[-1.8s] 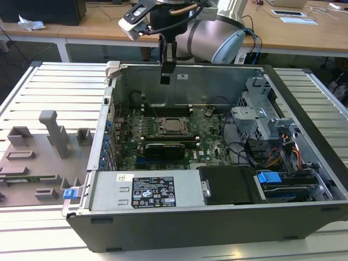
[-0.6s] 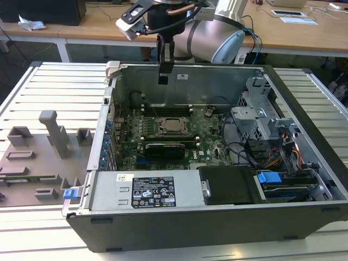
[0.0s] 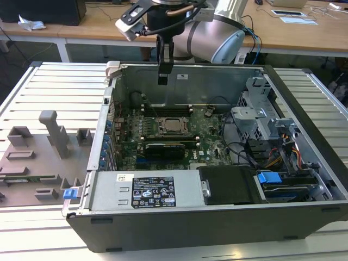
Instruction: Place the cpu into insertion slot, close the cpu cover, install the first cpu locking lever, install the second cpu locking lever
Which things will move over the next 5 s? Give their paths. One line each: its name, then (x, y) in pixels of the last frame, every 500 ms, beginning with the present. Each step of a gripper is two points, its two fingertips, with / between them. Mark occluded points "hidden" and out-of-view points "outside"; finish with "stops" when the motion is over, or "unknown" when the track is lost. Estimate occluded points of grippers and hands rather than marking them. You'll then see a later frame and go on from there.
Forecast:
gripper: (163, 86)/(163, 86) (163, 86)/(163, 86) (163, 87)/(163, 87) (163, 87)/(163, 87) (163, 87)/(163, 87) (163, 88)/(163, 88) (163, 88)/(163, 88) (163, 88)/(163, 88) (161, 90)/(161, 89) (159, 92)/(159, 91) (159, 93)/(159, 92)

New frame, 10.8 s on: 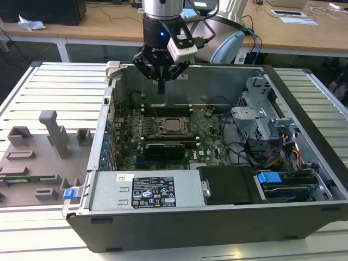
gripper: (162, 94)/(162, 94) (162, 94)/(162, 94) (162, 93)/(162, 93) (162, 93)/(161, 93) (159, 94)/(159, 94) (158, 96)/(158, 96) (157, 98)/(157, 98) (153, 100)/(153, 100) (150, 102)/(149, 102) (147, 102)/(147, 102) (146, 102)/(146, 102)

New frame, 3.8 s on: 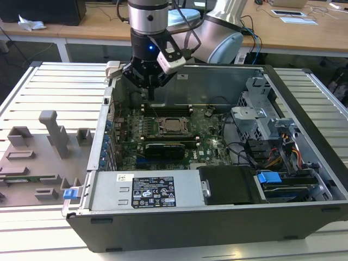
gripper: (151, 101)/(151, 101) (148, 102)/(148, 102) (146, 102)/(146, 102) (146, 103)/(146, 103) (149, 104)/(148, 104) (151, 104)/(151, 104) (152, 104)/(152, 104) (155, 104)/(154, 104) (155, 104)/(155, 105) stops

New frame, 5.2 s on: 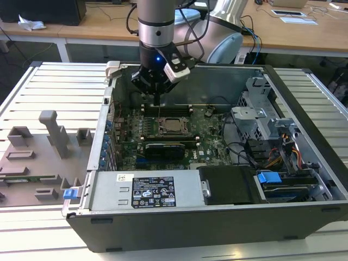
thin metal cpu locking lever: (160, 108) (163, 109) (166, 111) (169, 112) stops
gripper: (158, 105)/(157, 105) (158, 106)/(158, 106) (159, 106)/(159, 106) (159, 107)/(159, 107) (159, 107)/(159, 107) (160, 108)/(160, 108) (162, 110)/(162, 110) (163, 110)/(163, 110) (165, 111)/(165, 111) (167, 111)/(167, 111) (169, 112)/(169, 112)

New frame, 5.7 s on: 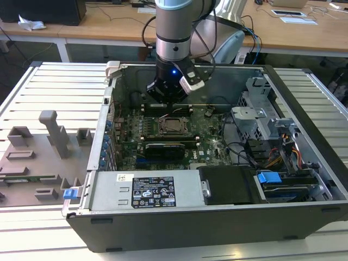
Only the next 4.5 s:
gripper: (170, 113)/(169, 113) (170, 114)/(170, 114) (170, 114)/(170, 114) (170, 115)/(170, 115) (171, 115)/(170, 115) (171, 116)/(171, 116) (170, 115)/(170, 115) (171, 115)/(171, 115) (174, 115)/(173, 115) (176, 116)/(176, 116)

